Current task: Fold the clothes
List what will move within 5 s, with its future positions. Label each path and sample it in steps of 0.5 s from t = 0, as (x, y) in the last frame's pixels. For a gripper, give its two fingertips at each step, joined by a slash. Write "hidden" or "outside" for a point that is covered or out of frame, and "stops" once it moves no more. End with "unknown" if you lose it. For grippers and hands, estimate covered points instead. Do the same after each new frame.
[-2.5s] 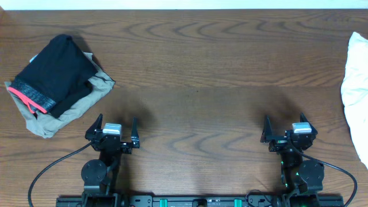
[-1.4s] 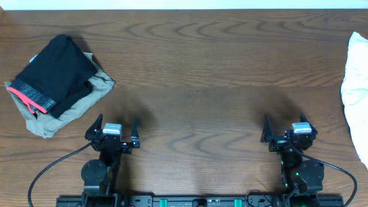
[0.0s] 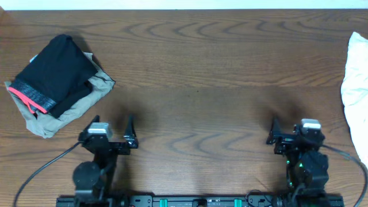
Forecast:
white T-shirt with robot print: (358, 95) (358, 95) (358, 95) (358, 95) (358, 95) (358, 95) (354, 96) (308, 80) (279, 82) stops
robot's left gripper: (100, 115)/(131, 115) (99, 110)/(131, 108) (100, 112)/(131, 109) (100, 112)/(131, 109) (100, 112)/(131, 109) (100, 112)/(131, 109) (100, 112)/(131, 109) (100, 113)/(131, 110) (100, 113)/(131, 110) (108, 112)/(137, 109) (109, 112)/(137, 108)
robot's right gripper: (276, 118)/(308, 122) (275, 101)/(308, 103) (361, 103)/outside (366, 118)/outside outside outside outside (267, 53)/(268, 52) (264, 69)/(280, 69) (281, 93)/(294, 96) (254, 111)/(265, 112)

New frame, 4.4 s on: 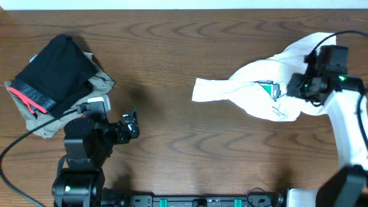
white T-shirt with robot print: (279, 82) (278, 83) (248, 89) (240, 89) (232, 90) stops
robot's left gripper: (108, 113)/(137, 109) (109, 112)/(137, 108) (109, 112)/(137, 108) (111, 109)/(139, 106) (159, 96)/(182, 92) (215, 111)/(233, 101) (220, 119)/(232, 101) (217, 115)/(226, 97) (221, 119)/(230, 101) (220, 112)/(224, 104) (220, 104)/(220, 103)
robot's right gripper: (286, 88)/(299, 91) (262, 110)/(273, 111) (199, 108)/(208, 104) (192, 93)/(206, 88) (255, 73)/(285, 74) (260, 80)/(290, 81) stops

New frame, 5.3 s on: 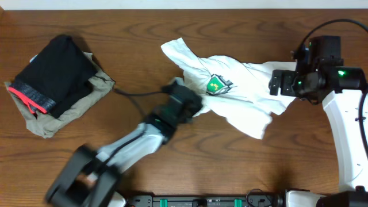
white T-shirt with robot print: (232, 88) (209, 90) (209, 90) (209, 89) (217, 85) (226, 79) (224, 81) (223, 81) (217, 84) (218, 95) (223, 101)
robot's left gripper: (199, 98)/(199, 97) (155, 88)/(155, 88) stops
robot's right gripper: (271, 84)/(301, 89) (259, 106)/(286, 110) (231, 122)/(254, 114) (231, 123)/(247, 117) (253, 88)/(253, 88) (299, 70)/(324, 81) (265, 103)/(290, 107) (262, 104)/(281, 105) (265, 118)/(265, 118) (302, 82)/(306, 83) (288, 108)/(299, 112)

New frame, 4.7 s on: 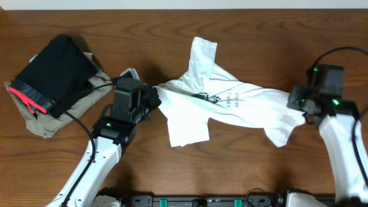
white T-shirt with robot print: (223, 101) (223, 101) (223, 101) (223, 101) (223, 101) (223, 101) (223, 101) (220, 97) (218, 97) (221, 100) (228, 90)
robot's left gripper: (155, 90)/(155, 90) (155, 90)/(155, 90) (155, 90)/(155, 90) (155, 90)/(155, 90) (155, 90)/(155, 89) (155, 90)/(155, 89) (155, 90)/(155, 89) (153, 82)/(154, 81) (111, 56)/(112, 56) (102, 53)/(103, 53) (132, 29)/(133, 29)
robot's right gripper: (292, 96)/(303, 99) (290, 112)/(301, 116) (288, 122)/(299, 126) (278, 124)/(288, 128) (280, 123)/(290, 127) (282, 124)/(288, 126) (285, 124)/(285, 124) (304, 98)/(304, 98) (360, 89)/(360, 89) outside (342, 57)/(342, 57)

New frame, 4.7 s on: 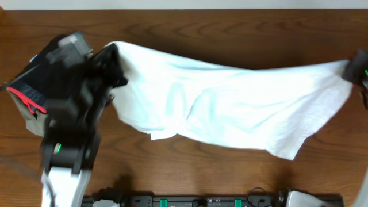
white T-shirt with robot print: (224, 101) (231, 82) (234, 69) (227, 81) (219, 94) (217, 96) stops
robot's left gripper: (116, 45)/(117, 45) (129, 9)/(129, 9) (140, 68)/(141, 68) (146, 84)/(146, 84) (149, 79)/(155, 76) (150, 89)/(166, 81) (149, 86)/(162, 80) (153, 89)/(165, 83) (159, 87)/(160, 87) (163, 85)/(164, 85) (155, 70)/(156, 69)
robot's right gripper: (362, 62)/(362, 62) (351, 46)/(351, 46) (354, 81)/(354, 81) (319, 102)/(319, 102) (304, 112)/(304, 112) (301, 114)/(301, 114) stops

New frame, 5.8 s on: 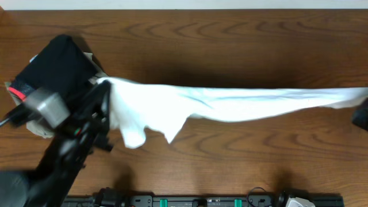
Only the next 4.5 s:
white T-shirt with robot print: (208, 105) (230, 123) (231, 58) (229, 60) (228, 80) (228, 83) (227, 79) stops
robot's left gripper: (106, 78)/(107, 79) (123, 37)/(123, 37) outside (141, 56)/(142, 56) (148, 110)/(148, 109) (145, 100)/(145, 100) (143, 77)/(145, 76) (147, 84)/(149, 84) (148, 87)/(150, 86) (148, 87)/(150, 87)
robot's right gripper: outside outside (355, 17)/(355, 17) (351, 65)/(351, 65) (317, 126)/(317, 126) (316, 122)/(316, 122) (316, 100)/(316, 100) (317, 90)/(317, 90) (312, 85)/(312, 85) (306, 87)/(315, 91)

